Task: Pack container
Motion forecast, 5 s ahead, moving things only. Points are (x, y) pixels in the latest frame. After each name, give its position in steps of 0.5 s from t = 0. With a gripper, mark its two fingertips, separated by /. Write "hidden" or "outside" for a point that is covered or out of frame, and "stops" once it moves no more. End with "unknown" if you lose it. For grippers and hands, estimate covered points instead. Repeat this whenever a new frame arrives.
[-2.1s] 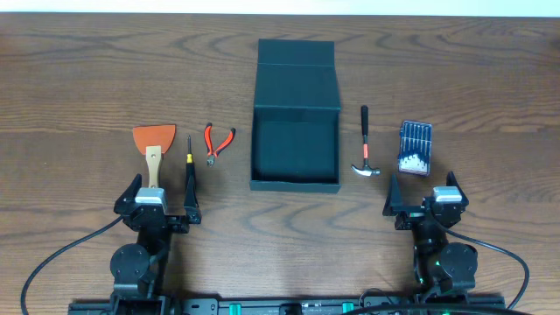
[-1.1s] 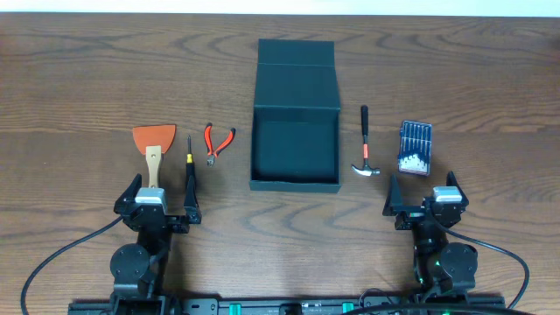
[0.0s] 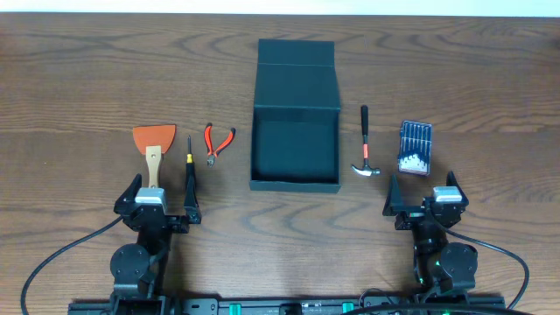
robot's right gripper: (394, 176)/(442, 174) (394, 176)/(442, 174) (393, 176)/(440, 174) (414, 156)/(467, 160) (409, 113)/(463, 109) (413, 113)/(465, 111) (418, 135)/(460, 142) (410, 137)/(449, 141) (407, 131)/(446, 133) (399, 148)/(437, 153) (397, 147)/(434, 155)

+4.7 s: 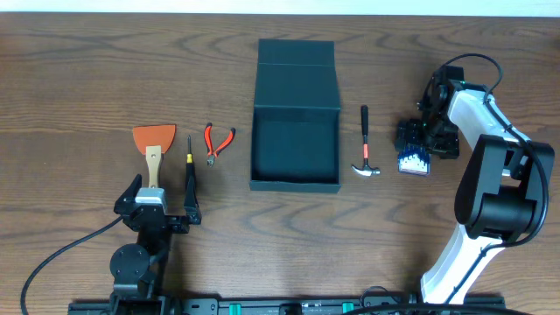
blue precision screwdriver set case: (415, 148) (415, 148) (416, 148) (417, 148) (417, 148) (417, 148) (417, 145) (418, 138) (419, 116) (393, 92) (351, 98)
robot's right gripper: (399, 149)/(436, 155) (398, 147)/(432, 154) (402, 149)/(426, 153) (402, 149)/(422, 152) (402, 149)/(422, 152) (402, 149)/(421, 152) (401, 150)/(420, 153) (404, 137)/(423, 141) (406, 117)/(426, 120) (378, 93)/(399, 92) (325, 100)/(346, 96)

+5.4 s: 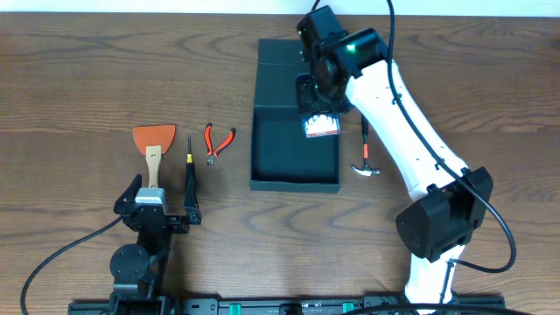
blue precision screwdriver set case: (318, 106) (320, 112) (318, 125) (316, 141) (315, 150) (316, 155) (314, 155) (313, 156) stops
robot's right gripper: (302, 109)/(324, 108) (305, 113)/(327, 115) (306, 128)/(327, 129) (299, 142)/(319, 143) (300, 150)/(321, 151) (301, 155)/(321, 156) (299, 153)/(319, 154) (302, 163)/(322, 164) (296, 162)/(325, 163) (293, 151)/(310, 152) (304, 125)/(322, 125)

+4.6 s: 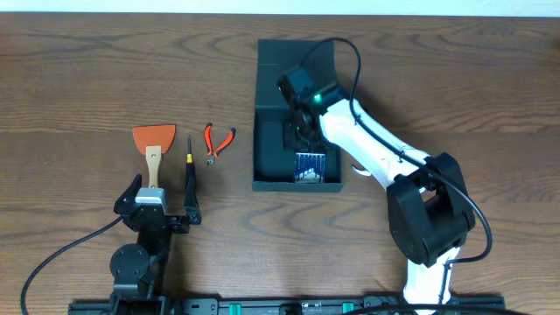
robot's right gripper: (291, 144)/(308, 145) (315, 123)/(334, 124) (353, 121)/(375, 124) (361, 131)/(386, 134) (360, 164)/(387, 165) (363, 155)/(391, 155) (360, 166)/(391, 166) (354, 165)/(384, 166) (349, 163)/(378, 164) (351, 167)/(380, 168) (350, 167)/(378, 168)

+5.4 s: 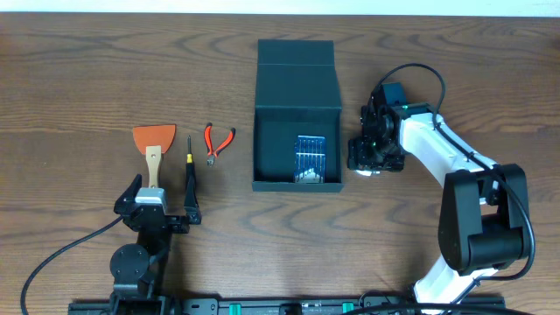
small claw hammer with black handle: (365, 142) (365, 142) (365, 142) (365, 142) (367, 143) (368, 143) (368, 143) (369, 139) (369, 133) (371, 116) (368, 99)
robot's right gripper: (350, 165)/(377, 167) (351, 166)/(379, 169) (349, 165)/(377, 169) (349, 166)/(377, 171) (352, 168)/(375, 172) (353, 169)/(371, 172) (353, 169)/(370, 172) (354, 169)/(371, 172) (355, 158)/(372, 161) (357, 144)/(375, 147) (359, 123)/(377, 126)

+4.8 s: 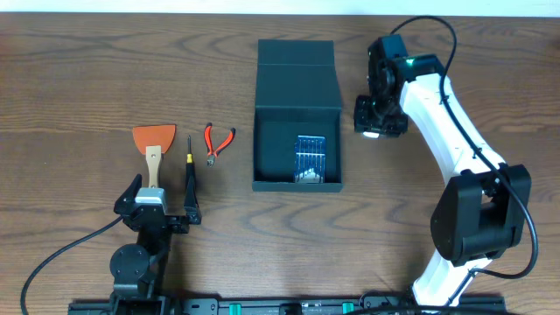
small claw hammer with black handle: (373, 102) (361, 93) (330, 104) (309, 118) (299, 127) (295, 135) (295, 147) (300, 158) (300, 157) (301, 143) (303, 141)
robot's right gripper: (358, 129)/(377, 132) (348, 121)/(366, 123) (317, 133)/(336, 134) (298, 148)/(317, 146) (292, 156)/(311, 153) (292, 164)/(311, 159) (301, 180)/(317, 172) (303, 183)/(319, 175) (302, 181)/(318, 174) (302, 170)/(318, 165) (304, 170)/(320, 164)

